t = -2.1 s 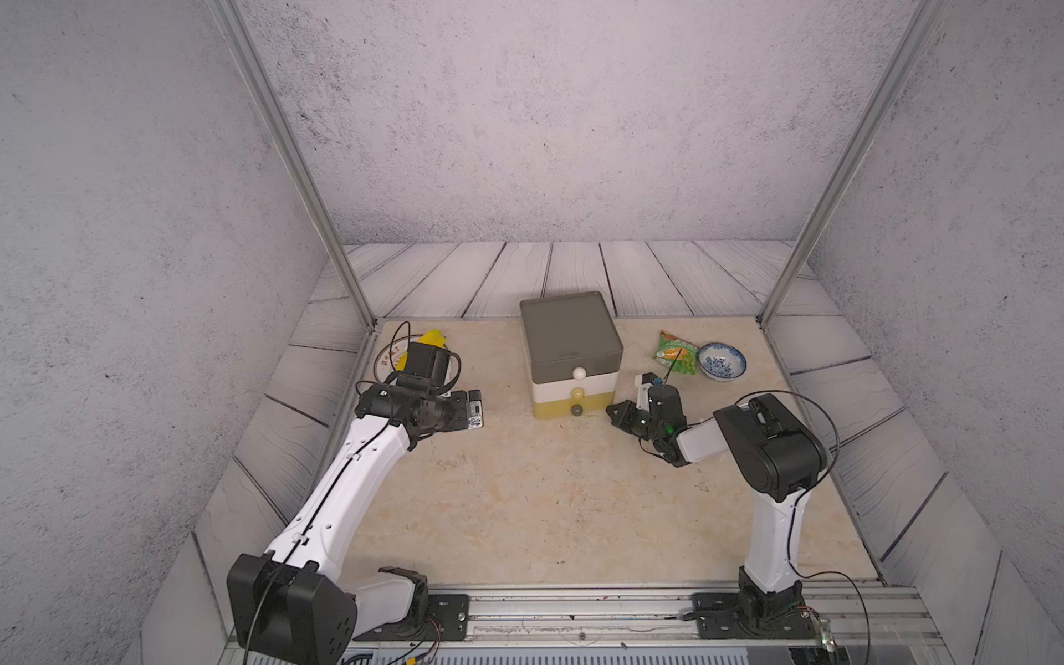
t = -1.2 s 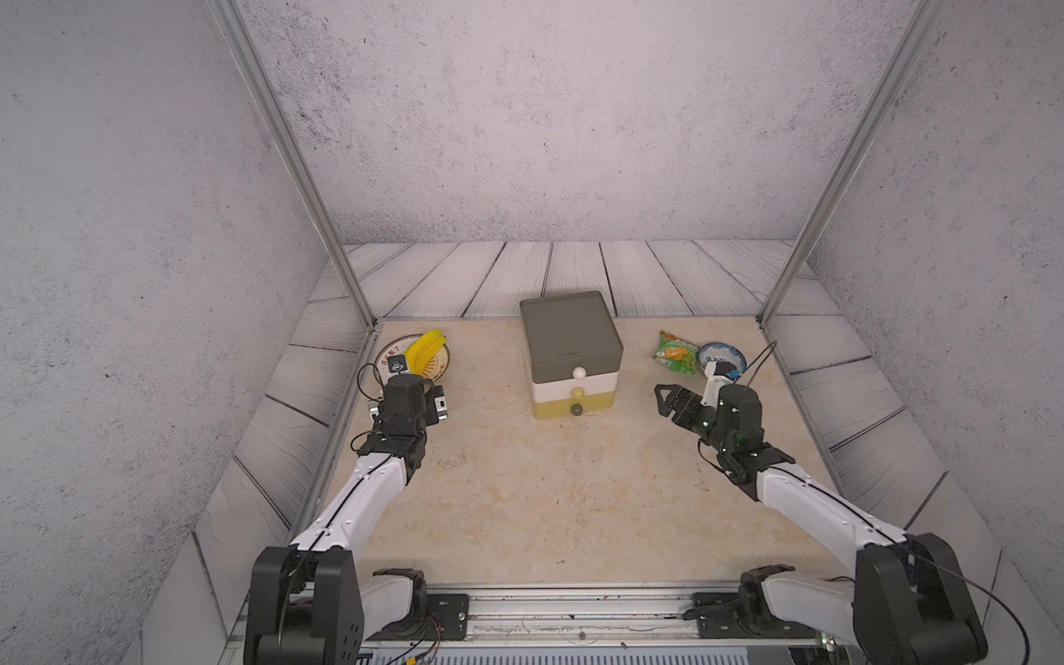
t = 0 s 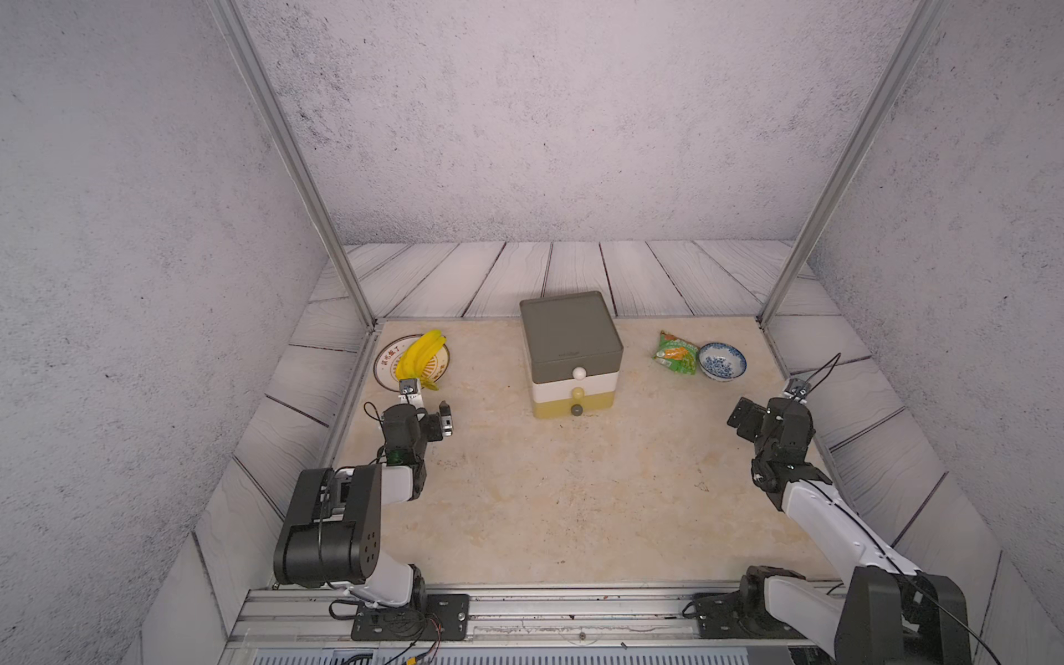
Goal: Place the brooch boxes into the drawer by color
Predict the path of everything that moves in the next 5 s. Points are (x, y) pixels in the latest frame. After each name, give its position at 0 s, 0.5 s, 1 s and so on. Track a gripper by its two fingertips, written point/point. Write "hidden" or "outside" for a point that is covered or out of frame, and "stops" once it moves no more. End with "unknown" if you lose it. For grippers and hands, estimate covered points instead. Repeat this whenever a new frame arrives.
robot's right gripper: (745, 402)/(790, 423) (735, 410)/(779, 428) (706, 411)/(748, 419) (696, 405)/(737, 409) stops

